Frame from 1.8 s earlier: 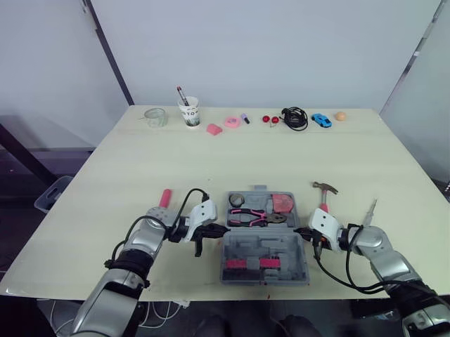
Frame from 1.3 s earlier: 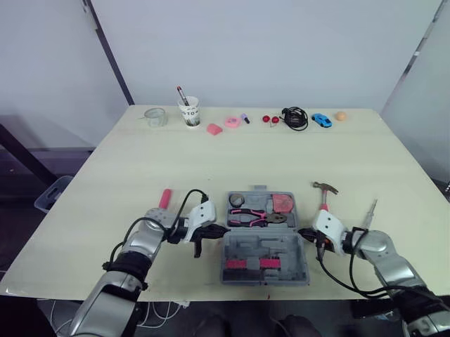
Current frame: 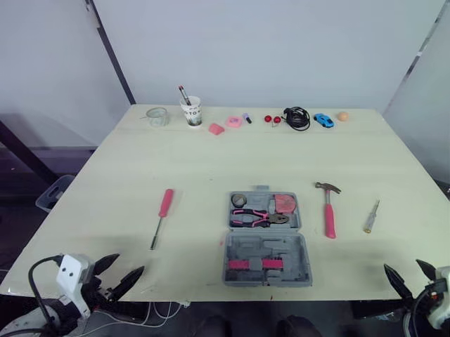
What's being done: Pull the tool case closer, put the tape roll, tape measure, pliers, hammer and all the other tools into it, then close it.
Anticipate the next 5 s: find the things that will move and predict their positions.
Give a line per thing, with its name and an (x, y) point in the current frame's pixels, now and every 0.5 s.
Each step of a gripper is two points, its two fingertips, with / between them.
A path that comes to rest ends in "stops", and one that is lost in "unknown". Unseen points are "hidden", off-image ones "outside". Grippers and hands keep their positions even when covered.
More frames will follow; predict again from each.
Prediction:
clear tester screwdriver: (371, 217) (371, 217) (371, 217) (371, 217) (371, 214) (366, 226) (352, 237) (341, 245) stops
left gripper: (120, 254)/(145, 266) (146, 231)/(166, 252) (172, 209)/(187, 237) (207, 200)/(215, 237) (218, 202)/(224, 241) (228, 210)/(229, 252) (230, 210)/(229, 253) (231, 211)/(229, 254) (231, 211)/(229, 255) (231, 214)/(229, 257) (225, 220)/(220, 264)
right gripper: (384, 263)/(416, 259) (370, 236)/(402, 233) (356, 208)/(388, 207) (356, 213)/(378, 213) (368, 215)/(373, 214) (361, 231)/(368, 228) (349, 233)/(357, 231) (343, 230)/(362, 229) (345, 242)/(356, 219) (354, 260)/(337, 230) (352, 255)/(339, 239)

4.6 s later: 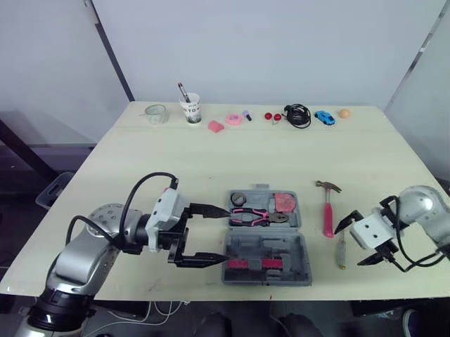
clear tester screwdriver: (341, 246) (345, 245) (347, 241) (348, 234) (351, 237) (350, 240) (348, 240) (348, 240) (349, 238) (359, 231) (324, 231)
left gripper: (231, 214)/(229, 258) (223, 221)/(217, 266) (219, 224)/(212, 269) (222, 223)/(215, 269) (227, 220)/(220, 265) (227, 219)/(221, 265) (227, 219)/(221, 264) (228, 217)/(222, 262) (227, 215)/(222, 260) (225, 214)/(221, 258) (213, 215)/(211, 257)
right gripper: (356, 264)/(334, 233) (351, 253)/(340, 241) (349, 245)/(344, 241) (346, 236)/(345, 232) (346, 236)/(349, 231) (347, 232)/(358, 226) (343, 233)/(359, 229) (338, 239)/(355, 237) (344, 239)/(352, 237) (354, 233)/(360, 230) (320, 233)/(324, 228)

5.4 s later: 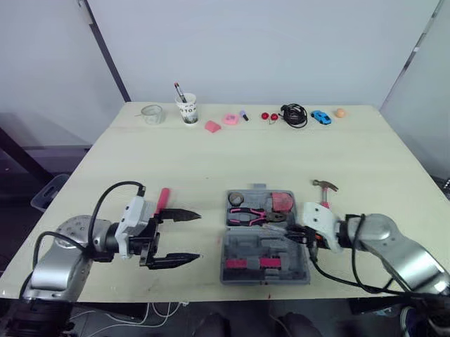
clear tester screwdriver: (287, 232) (269, 238) (259, 238) (254, 236) stops
left gripper: (202, 216)/(200, 256) (191, 216)/(190, 253) (188, 217)/(187, 253) (185, 216)/(185, 252) (185, 217)/(184, 253) (184, 218)/(185, 253) (184, 218)/(186, 253) (179, 217)/(185, 248) (150, 227)/(169, 246) (124, 248)/(148, 260) (122, 247)/(147, 259)
right gripper: (284, 235)/(285, 228) (267, 242)/(268, 235) (257, 242)/(258, 235) (252, 240)/(253, 234) (246, 240)/(247, 233) (246, 237)/(247, 231) (248, 232)/(249, 228) (261, 224)/(261, 220) (327, 226)/(332, 222) (369, 254)/(387, 247) (370, 259)/(396, 248)

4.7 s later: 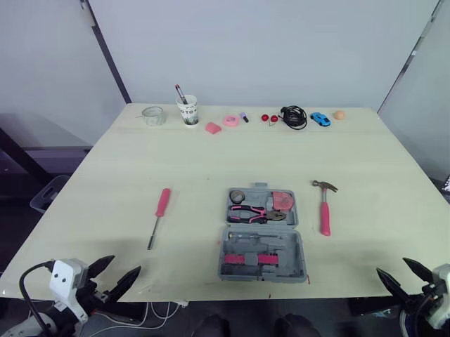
pink-handled hammer: (326, 206) (326, 206) (326, 206) (325, 206) (324, 206) (326, 214) (330, 229) (334, 244) (325, 246) stops
left gripper: (115, 256)/(141, 266) (135, 237)/(158, 252) (161, 220)/(180, 241) (183, 208)/(198, 235) (206, 196)/(217, 228) (217, 192)/(226, 227) (221, 194)/(228, 230) (225, 195)/(231, 233) (226, 197)/(231, 236) (221, 200)/(226, 238) (221, 200)/(226, 238)
right gripper: (376, 267)/(403, 258) (360, 246)/(386, 235) (342, 226)/(366, 217) (329, 214)/(351, 208) (315, 201)/(336, 199) (314, 204)/(331, 202) (320, 215)/(332, 214) (326, 227)/(333, 225) (315, 230)/(329, 228) (322, 226)/(346, 222) (337, 234)/(353, 214)

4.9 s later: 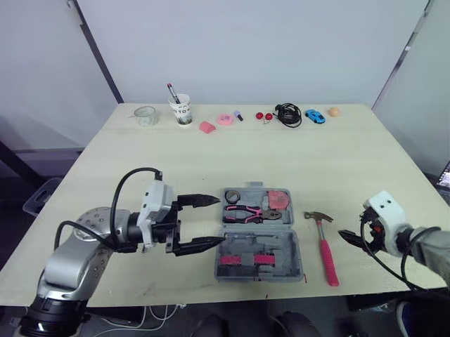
pink-handled hammer: (325, 246) (325, 246) (325, 246) (325, 245) (331, 244) (332, 236) (333, 225) stops
left gripper: (220, 201)/(226, 239) (222, 199)/(227, 237) (221, 201)/(226, 239) (217, 210)/(219, 250) (216, 209)/(219, 249) (220, 207)/(223, 247) (226, 204)/(228, 244) (227, 204)/(229, 244) (226, 205)/(226, 246) stops
right gripper: (337, 231)/(361, 216) (334, 242)/(325, 213) (332, 239)/(312, 220) (330, 238)/(315, 224) (337, 235)/(330, 229) (338, 236)/(336, 231) (337, 238)/(340, 233) (327, 232)/(340, 224) (318, 229)/(340, 220) (322, 229)/(342, 224) (328, 232)/(336, 228)

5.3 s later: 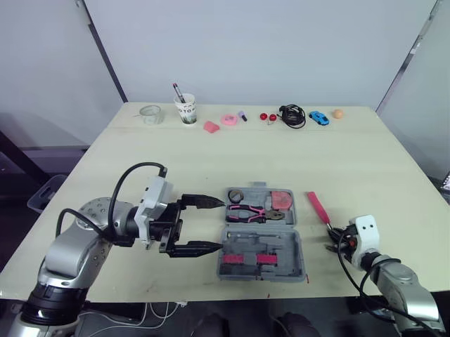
pink-handled hammer: (329, 224) (312, 227) (283, 235) (266, 243) (262, 247) stops
left gripper: (225, 204)/(224, 246) (217, 207)/(214, 247) (203, 212)/(199, 251) (192, 214)/(187, 253) (188, 215)/(183, 253) (188, 216)/(183, 255) (196, 214)/(190, 254) (198, 216)/(192, 256) (194, 216)/(192, 253) (170, 209)/(184, 233) (137, 232)/(160, 246)
right gripper: (328, 231)/(334, 227) (316, 234)/(320, 228) (292, 239)/(293, 233) (276, 245)/(277, 239) (271, 249)/(272, 243) (267, 252)/(268, 242) (258, 242)/(260, 234) (256, 244)/(257, 239) (264, 242)/(265, 237) (304, 216)/(309, 211) (341, 239)/(363, 225)

